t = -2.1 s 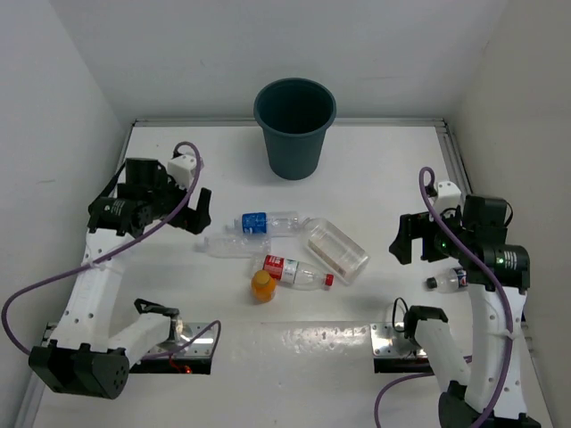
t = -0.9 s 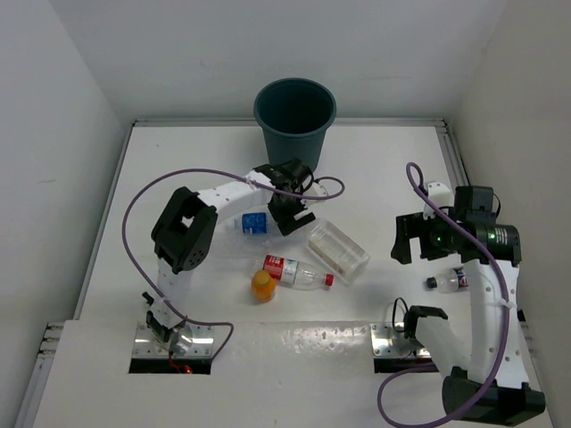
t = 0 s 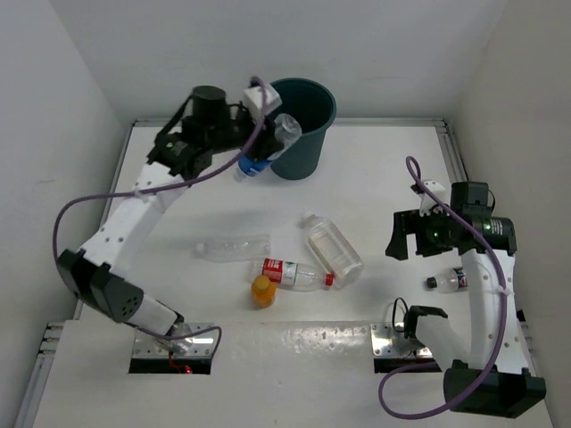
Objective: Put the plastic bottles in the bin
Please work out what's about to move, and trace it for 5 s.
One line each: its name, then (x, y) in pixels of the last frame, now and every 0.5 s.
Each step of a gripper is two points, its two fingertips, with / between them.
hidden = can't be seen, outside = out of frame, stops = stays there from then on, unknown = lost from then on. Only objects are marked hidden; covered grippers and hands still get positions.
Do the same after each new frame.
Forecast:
blue-label plastic bottle: (269, 146) (253, 134) (242, 138) (237, 149) (233, 153) (234, 141) (249, 94) (275, 77) (281, 88) (277, 113) (279, 125)
large square clear bottle with white cap: (333, 248) (333, 248) (333, 248) (333, 248) (333, 248) (335, 220) (329, 122) (319, 91) (311, 97) (307, 117) (308, 126)
robot's left gripper: (274, 133)/(283, 144) (245, 110)/(257, 118) (238, 121)/(251, 128) (236, 132)/(248, 137) (232, 139)/(244, 144) (231, 134)/(242, 139) (243, 72)/(254, 79) (272, 59)/(281, 64) (278, 70)/(286, 74) (265, 78)/(285, 86) (218, 44)/(242, 62)
robot's right gripper: (387, 251)/(416, 246) (358, 217)/(385, 209) (325, 244)/(349, 225) (310, 231)/(335, 214) (309, 240)/(332, 224) (311, 233)/(328, 220) (321, 103)/(344, 86) (314, 73)/(335, 65) (307, 80)/(327, 72) (296, 93)/(321, 78) (319, 80)/(346, 61)

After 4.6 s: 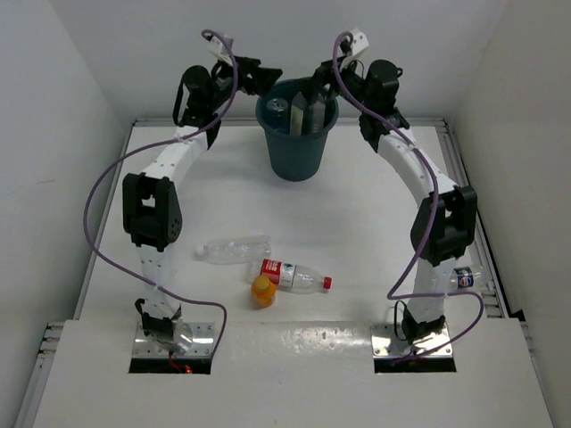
blue-label plastic bottle: (277, 120) (279, 127) (281, 133) (281, 136) (280, 135) stops
large square clear bottle with white cap: (308, 121) (307, 128) (307, 134) stops
clear unlabelled plastic bottle: (234, 250) (234, 250) (234, 250) (233, 248) (237, 228) (272, 101) (289, 55) (289, 73) (286, 97) (285, 115) (285, 116)
small orange bottle: (263, 292) (263, 292) (263, 292) (262, 297) (261, 306) stops
robot's left gripper: (259, 60)/(280, 70) (209, 74)/(234, 100) (246, 220)/(254, 248) (260, 230)/(267, 256) (259, 229)/(265, 246) (273, 70)/(291, 95) (281, 26)/(300, 38) (281, 44)/(299, 53) (277, 59)/(299, 71) (206, 9)/(239, 22) (145, 111)/(182, 118)
robot's right gripper: (296, 80)/(322, 63) (336, 115)/(363, 92) (349, 234)/(369, 218) (356, 246)/(378, 229) (358, 247)/(379, 230) (359, 238)/(382, 222) (353, 229)/(376, 218) (350, 223)/(373, 212) (349, 213)/(372, 202) (326, 230)/(342, 208) (290, 276)/(297, 250)

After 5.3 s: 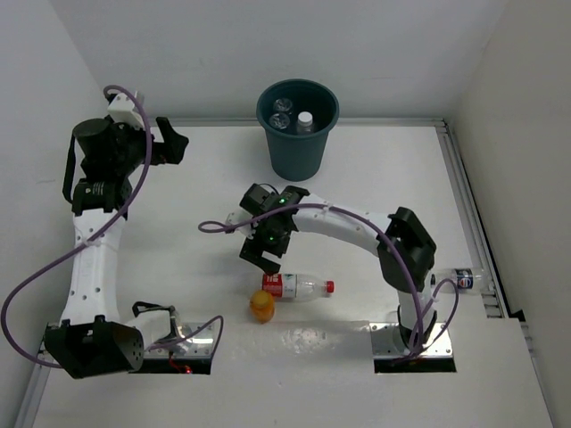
red-label bottle with red cap: (292, 286) (292, 286) (288, 271) (275, 229) (318, 52) (324, 62) (320, 91) (313, 111) (308, 117) stops
robot's left gripper: (154, 135)/(186, 138) (144, 139)/(175, 140) (141, 140)/(172, 140) (144, 134)/(173, 135) (156, 140)/(182, 141) (153, 141)/(180, 142) (154, 145)/(180, 146) (154, 144)/(180, 145) (208, 170)/(222, 199) (230, 208)/(234, 242) (235, 210)/(240, 243)
robot's right gripper: (269, 273)/(278, 247) (260, 293)/(266, 267) (269, 285)/(273, 266) (248, 229)/(255, 213) (316, 17)/(337, 9) (324, 39)/(342, 37) (316, 83)/(332, 79) (303, 91)/(331, 83) (349, 80)/(380, 65) (423, 250)/(436, 225) (450, 300)/(463, 273)

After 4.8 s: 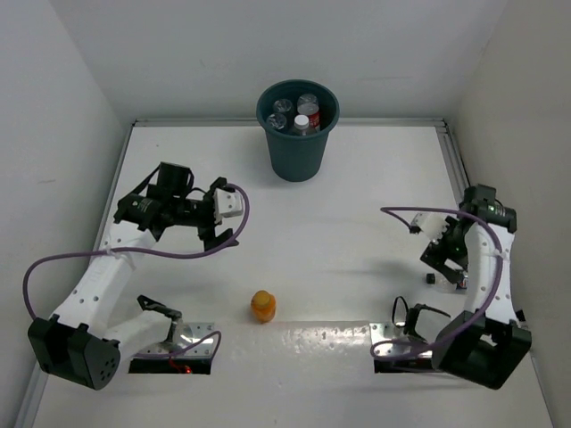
small dark-label bottle with black cap: (458, 279) hidden hidden (398, 107) (316, 98) (313, 96) (317, 97) (318, 100) (318, 102) stops
robot's left gripper: (235, 209)/(239, 243) (239, 209)/(243, 241) (236, 207)/(243, 238) (232, 190)/(244, 216) (225, 182)/(240, 204) (222, 186)/(237, 206) (221, 187)/(236, 207) (224, 200)/(233, 228) (245, 263)/(234, 298) (265, 281)/(249, 311) (270, 293)/(258, 314)
robot's right gripper: (452, 281)/(467, 255) (447, 298)/(457, 270) (446, 283)/(450, 265) (391, 112)/(410, 97) (306, 86)/(319, 83) (304, 81)/(319, 76) (308, 91)/(323, 85) (305, 83)/(329, 78) (359, 94)/(387, 88) (359, 163)/(385, 161) (360, 163)/(385, 161)

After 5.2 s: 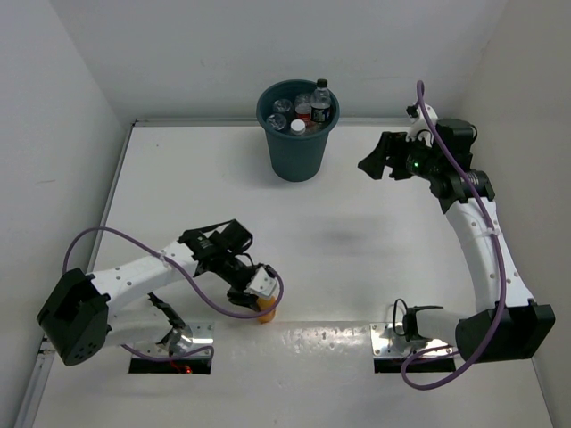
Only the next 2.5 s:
small orange bottle: (264, 306) (289, 201) (276, 91) (279, 94) (282, 102) (285, 108)
robot's left gripper: (269, 296)/(260, 311) (288, 200)/(288, 219) (265, 76)/(278, 88) (276, 84)/(287, 92) (278, 96)/(294, 108) (234, 80)/(262, 94)
robot's right gripper: (360, 163)/(385, 161) (362, 165)/(386, 162) (361, 169)/(383, 167) (359, 176)/(380, 174) (362, 175)/(384, 175) (372, 176)/(397, 176)

